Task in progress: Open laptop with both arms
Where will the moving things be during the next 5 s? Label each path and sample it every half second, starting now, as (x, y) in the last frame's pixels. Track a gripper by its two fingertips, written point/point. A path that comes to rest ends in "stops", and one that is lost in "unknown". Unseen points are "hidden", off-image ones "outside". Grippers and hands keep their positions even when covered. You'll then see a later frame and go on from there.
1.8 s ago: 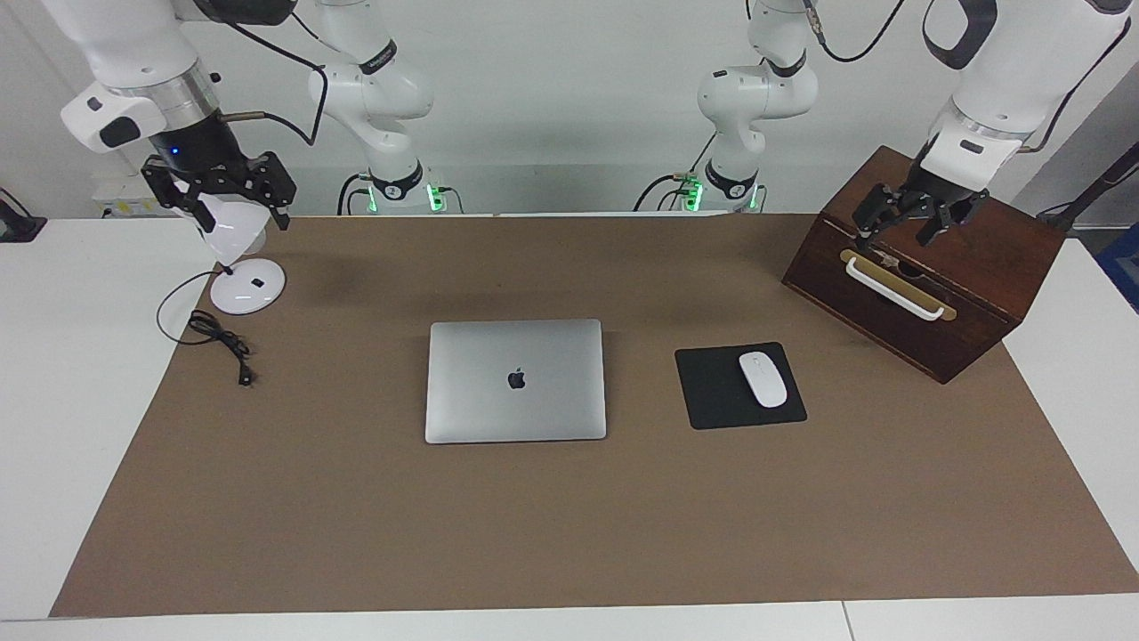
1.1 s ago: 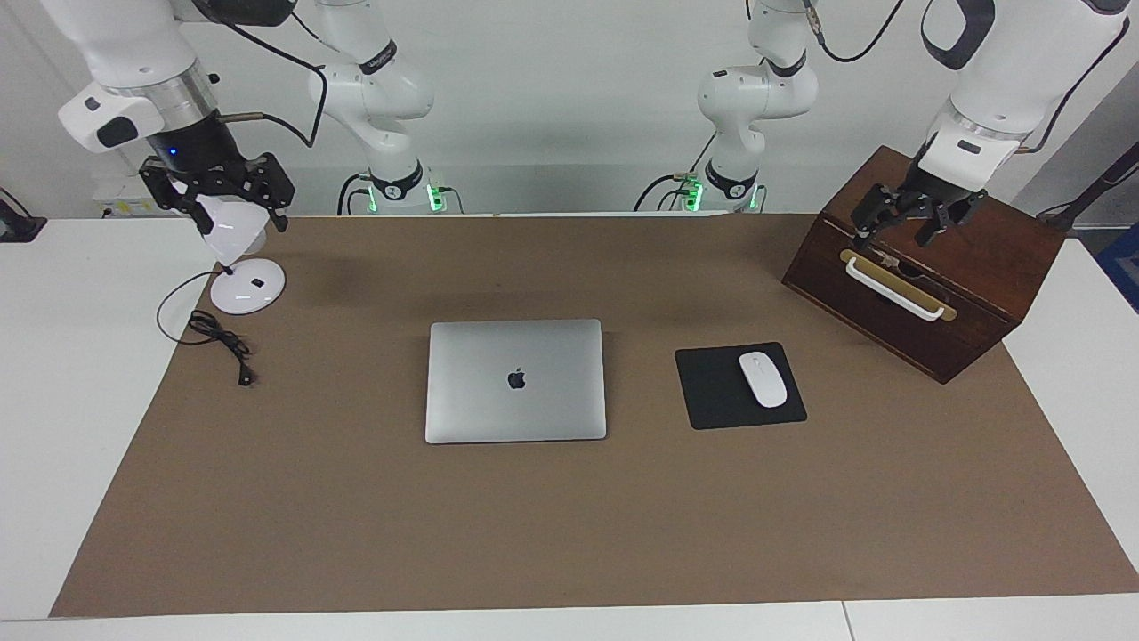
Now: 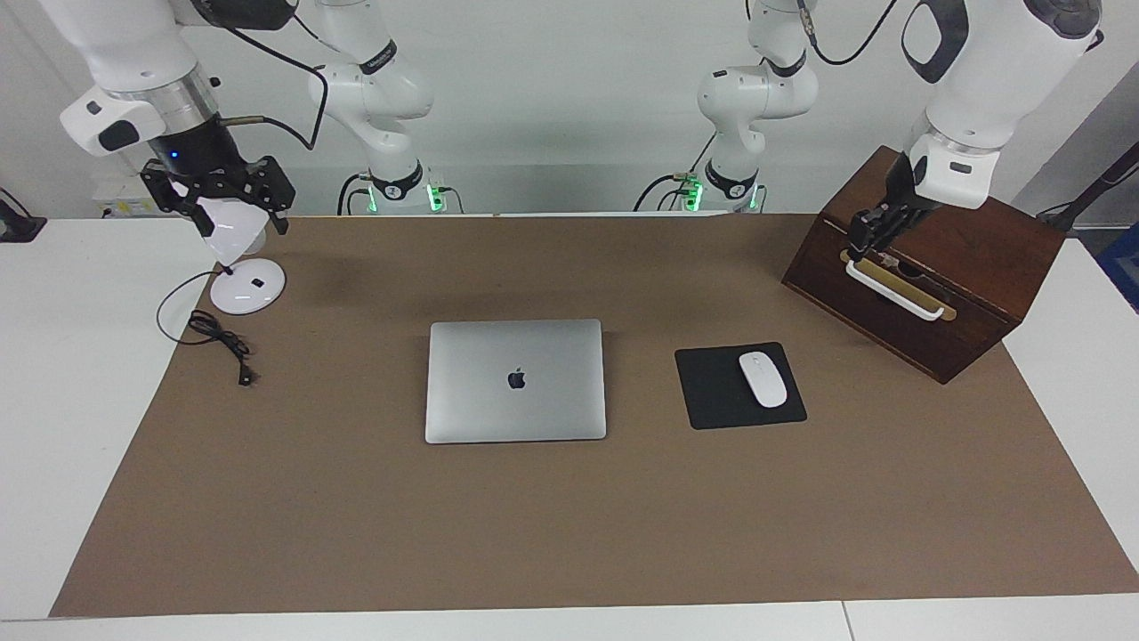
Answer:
robot's left gripper: (855, 257)/(878, 247) (807, 255)/(807, 255) (772, 266)/(772, 266) (731, 290)/(731, 289) (691, 303)/(691, 303) (649, 321)/(648, 320) (634, 330)/(634, 330) (614, 335)/(614, 335) (600, 343)/(600, 342) (594, 345)/(594, 345) (591, 349)/(591, 348)
robot's right gripper: (212, 231)/(281, 230) (211, 243)/(280, 241) (218, 266)/(286, 265) (240, 299)/(303, 297) (301, 333)/(355, 329) (397, 353)/(437, 348) (475, 339)/(503, 334) (497, 328)/(514, 329) (506, 314)/(520, 317) (498, 315)/(511, 320) (497, 320)/(511, 327)

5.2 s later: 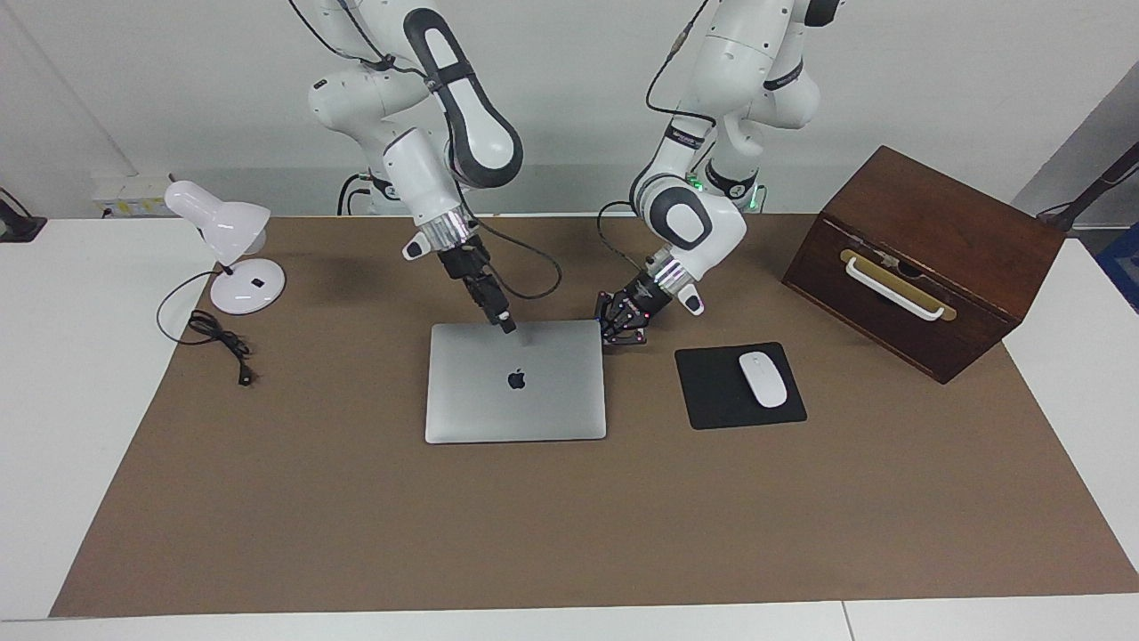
robot's right gripper: (497, 323)/(511, 331) (502, 325)/(515, 333) (508, 320)/(522, 325) (516, 312)/(530, 319) (513, 314)/(527, 322) (506, 322)/(520, 330) (503, 327)/(517, 336) (503, 340)/(517, 344) (489, 357)/(503, 356) (476, 373)/(489, 369) (468, 389)/(481, 386)

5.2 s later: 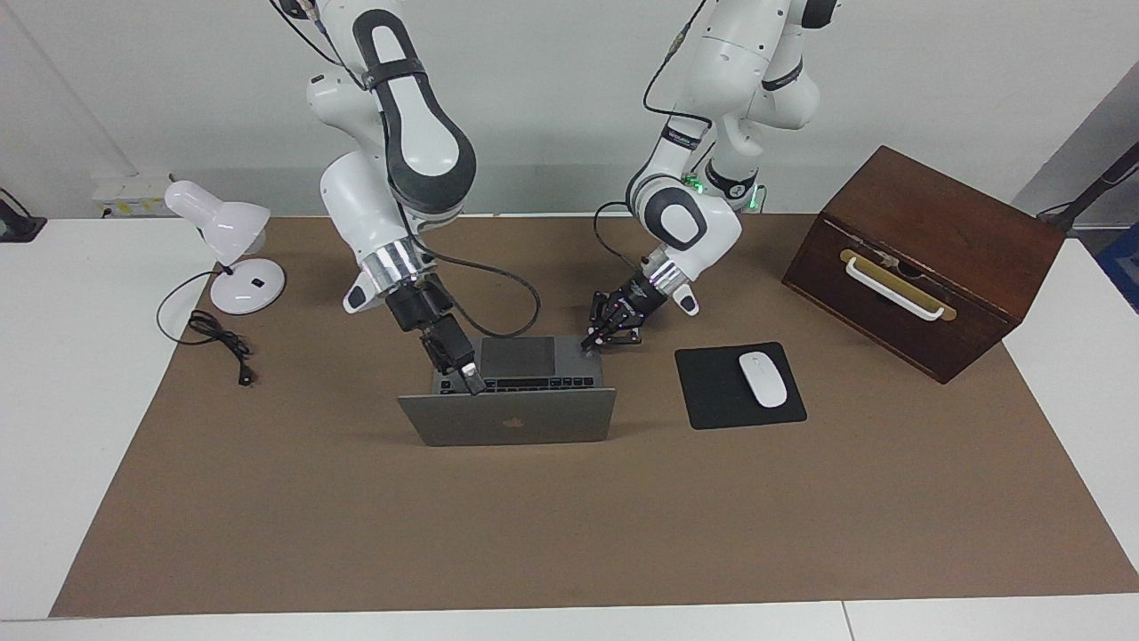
robot's left gripper: (586, 350)/(585, 350) (586, 350)/(585, 350) (586, 350)/(585, 350) (592, 355)/(591, 355) (607, 366)/(607, 365) (635, 371)/(635, 371) (709, 398)/(709, 398) (804, 431)/(803, 430) (834, 415)/(834, 415) (849, 362)/(849, 361) (852, 274)/(852, 274)
robot's right gripper: (467, 395)/(481, 392) (466, 412)/(479, 411) (479, 408)/(491, 406) (526, 352)/(535, 339) (501, 349)/(526, 325) (436, 350)/(478, 324) (361, 320)/(419, 305) (300, 259)/(364, 253) (280, 233)/(342, 231) (256, 229)/(319, 225) (247, 231)/(313, 226)

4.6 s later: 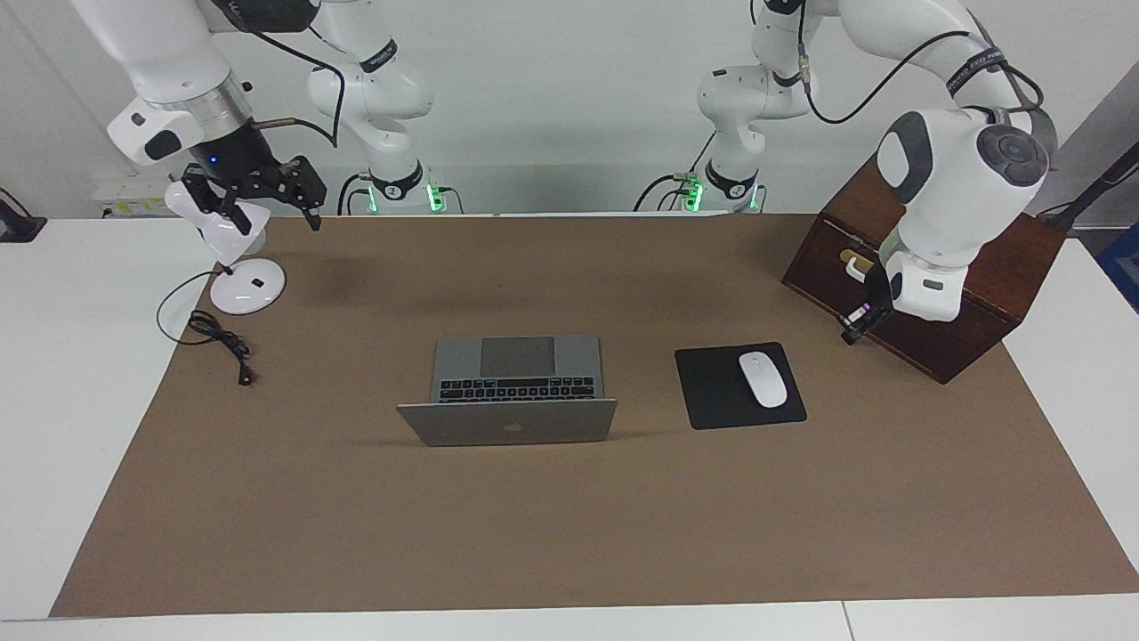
robot's left gripper: (849, 337)/(849, 337) (856, 257)/(856, 257) (862, 259)/(894, 245) (843, 262)/(890, 247) (839, 268)/(890, 258) stops

